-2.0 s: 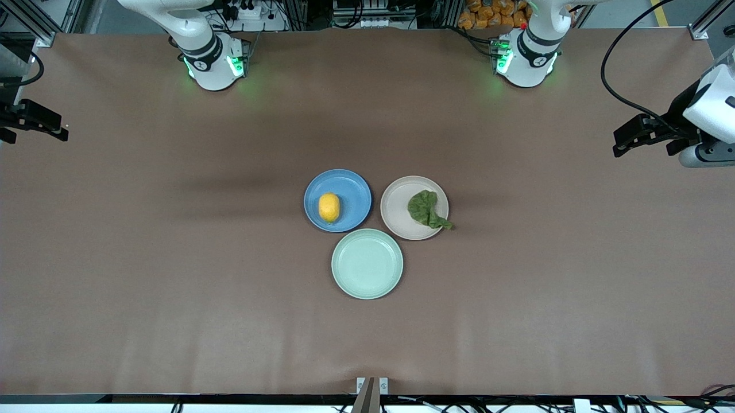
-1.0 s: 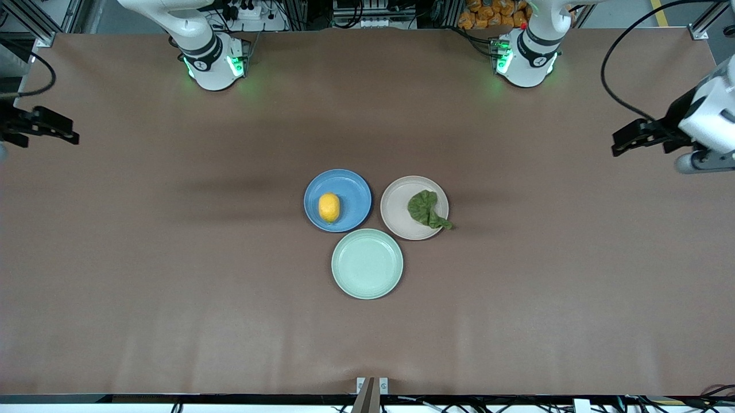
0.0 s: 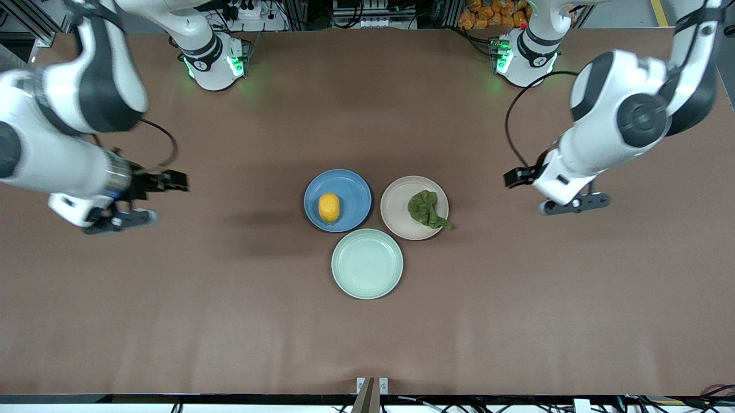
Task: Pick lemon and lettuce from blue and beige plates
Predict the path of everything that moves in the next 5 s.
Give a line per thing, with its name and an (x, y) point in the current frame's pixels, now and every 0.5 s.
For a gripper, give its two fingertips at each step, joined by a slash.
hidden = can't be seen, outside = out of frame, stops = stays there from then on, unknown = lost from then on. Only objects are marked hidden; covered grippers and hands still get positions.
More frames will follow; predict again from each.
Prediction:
yellow lemon: (330, 208) (330, 208) (330, 208) (330, 208) (330, 208) (330, 208) (314, 209) (290, 212) (238, 219) (185, 228) (184, 231)
green lettuce leaf: (428, 211) (428, 211) (428, 211) (428, 211) (428, 211) (428, 211) (428, 212) (427, 213) hidden (490, 240) (536, 244)
robot's left gripper: (510, 186)/(546, 180) (457, 199)/(488, 189) (431, 210)/(459, 197) (421, 217)/(448, 205) (418, 216)/(443, 204) (417, 213)/(437, 204) (422, 212)/(432, 207) (425, 213)/(426, 212) (429, 225)/(430, 225) (486, 239)/(486, 239) (532, 244)/(533, 243)
robot's right gripper: (149, 195)/(187, 188) (229, 206)/(264, 205) (287, 206)/(319, 208) (306, 206)/(336, 209) (313, 208)/(342, 212) (317, 209)/(340, 212) (320, 210)/(338, 213) (289, 210)/(309, 212) (229, 220)/(250, 219) (175, 230)/(196, 228) (176, 234)/(196, 232)

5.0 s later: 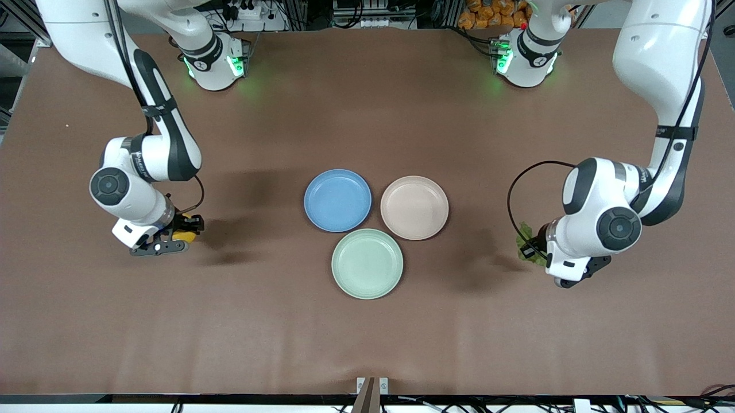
robot's left gripper: (531, 244)/(532, 243) (536, 249)/(551, 241) (558, 250)/(593, 239) (582, 216)/(625, 206) (593, 190)/(638, 179) (599, 177)/(645, 170) (599, 175)/(645, 170) (607, 168)/(655, 165) stops
robot's right gripper: (176, 234)/(196, 232) (182, 236)/(202, 234) (182, 237)/(205, 234) (173, 242)/(204, 238) (158, 249)/(193, 245) (142, 232)/(180, 227) (112, 201)/(152, 197) (87, 167)/(129, 164) (69, 142)/(114, 139) (44, 131)/(92, 128) (29, 132)/(78, 131)

